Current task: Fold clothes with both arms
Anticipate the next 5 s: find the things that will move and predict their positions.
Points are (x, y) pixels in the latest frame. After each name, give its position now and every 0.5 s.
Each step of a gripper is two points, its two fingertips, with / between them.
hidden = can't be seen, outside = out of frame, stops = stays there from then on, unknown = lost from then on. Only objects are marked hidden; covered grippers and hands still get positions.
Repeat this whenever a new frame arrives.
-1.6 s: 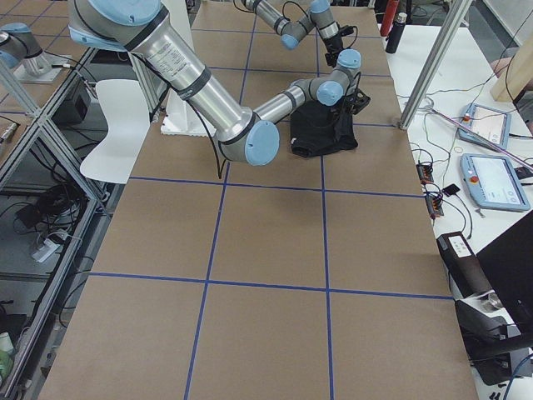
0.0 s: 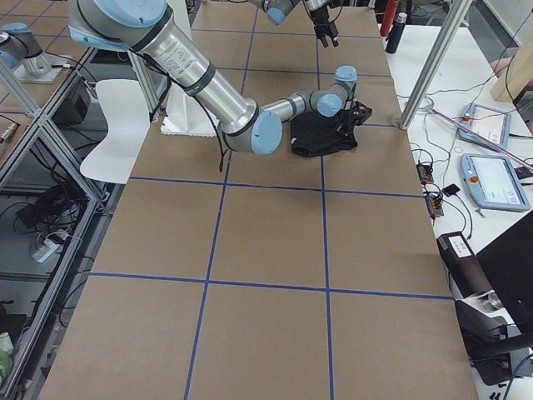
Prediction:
robot's left gripper: (327, 48)/(336, 47) (326, 46)/(335, 46) (322, 42)/(327, 45) (316, 28)/(316, 33) (310, 7)/(305, 14) outside/(301, 2) outside stops
robot's right gripper: (346, 138)/(346, 138) (361, 139)/(361, 139) (352, 154)/(352, 154) (332, 179)/(332, 181) (306, 204)/(307, 223) (293, 222)/(299, 248) (292, 225)/(298, 251) (296, 224)/(301, 250) (299, 220)/(305, 246) stops

